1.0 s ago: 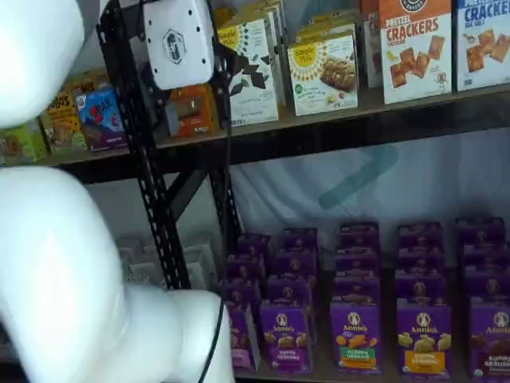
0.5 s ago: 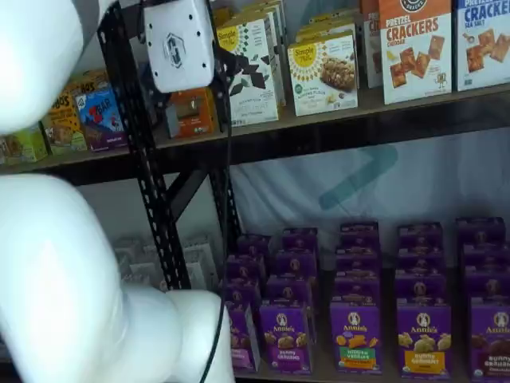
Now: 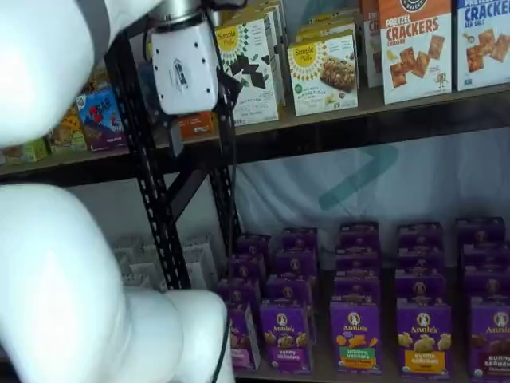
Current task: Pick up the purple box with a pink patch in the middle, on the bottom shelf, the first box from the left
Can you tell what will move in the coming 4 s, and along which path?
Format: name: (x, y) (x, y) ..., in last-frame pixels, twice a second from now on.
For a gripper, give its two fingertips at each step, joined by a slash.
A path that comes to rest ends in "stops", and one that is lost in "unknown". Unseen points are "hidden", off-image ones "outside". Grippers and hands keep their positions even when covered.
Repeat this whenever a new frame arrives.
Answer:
gripper: (180, 148)/(224, 146) (186, 190)/(228, 190) (196, 223)/(235, 224) (201, 254)/(238, 256) (202, 285)/(237, 287) (207, 308)/(240, 309) (207, 325)/(238, 327) (206, 333)/(236, 335) (212, 327)/(241, 329)

